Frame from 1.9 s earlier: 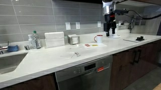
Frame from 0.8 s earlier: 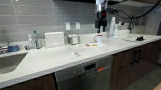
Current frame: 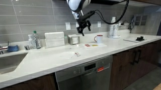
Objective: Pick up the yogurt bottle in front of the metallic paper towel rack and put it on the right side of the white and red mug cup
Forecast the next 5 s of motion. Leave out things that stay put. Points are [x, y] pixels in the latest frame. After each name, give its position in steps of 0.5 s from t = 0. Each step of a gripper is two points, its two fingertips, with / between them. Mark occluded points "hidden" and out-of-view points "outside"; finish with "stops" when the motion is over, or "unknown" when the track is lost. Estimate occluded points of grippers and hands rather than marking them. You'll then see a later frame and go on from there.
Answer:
gripper: [90, 31]/[84, 35] [87, 31]/[82, 37] [86, 30]/[81, 36] [81, 33]/[78, 39] [79, 36]/[76, 42] [79, 38]/[76, 43] [79, 39]/[76, 45] [80, 41]/[78, 44] [79, 41]/[78, 44] [77, 41]/[75, 45] [76, 42]/[74, 45]

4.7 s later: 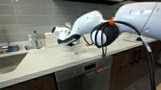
small white yogurt bottle: [78, 45] [78, 45] [78, 45] [81, 41] [83, 38] [86, 35] [88, 32] [92, 30] [99, 29] [104, 31] [106, 33]
gripper: [76, 41]/[74, 45] [77, 42]/[75, 45] [76, 43]/[76, 43] [79, 41]/[79, 41] [83, 38]/[83, 38] [85, 33]/[85, 34] [86, 30]/[86, 30] [91, 28]/[91, 28] [99, 27]/[99, 27] [104, 30]/[104, 30] [105, 32]/[105, 32]

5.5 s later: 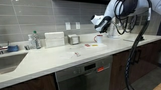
small white yogurt bottle: [107, 34] [107, 34] [107, 34] [109, 35] [112, 37] [114, 38] [113, 39] [112, 40] stops
gripper: [107, 32]/[106, 32] [107, 32]/[106, 33] [107, 32]/[106, 32] [108, 33]/[108, 33] [112, 35]/[112, 35] [113, 36]/[113, 36] [112, 38]/[112, 38] [112, 38]/[112, 38] [112, 38]/[111, 39] [113, 32]/[109, 36] [114, 31]/[110, 36]

